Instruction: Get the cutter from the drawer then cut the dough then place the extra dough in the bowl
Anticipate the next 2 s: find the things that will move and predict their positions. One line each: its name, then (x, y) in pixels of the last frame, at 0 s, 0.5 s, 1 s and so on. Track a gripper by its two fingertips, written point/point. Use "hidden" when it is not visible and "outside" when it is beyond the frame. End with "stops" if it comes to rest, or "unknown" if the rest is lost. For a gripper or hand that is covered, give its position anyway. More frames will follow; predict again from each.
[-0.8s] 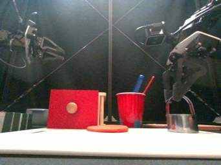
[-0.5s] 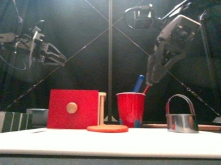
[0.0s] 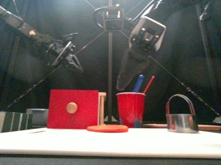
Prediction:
robot's left gripper: (81, 70)/(83, 69) (90, 80)/(91, 80) (94, 101)/(94, 101) (91, 107)/(91, 107) (92, 107)/(92, 107)
robot's right gripper: (119, 78)/(119, 78) (94, 74)/(94, 75) (68, 82)/(68, 82) (69, 96)/(69, 96) (68, 99)/(68, 99)

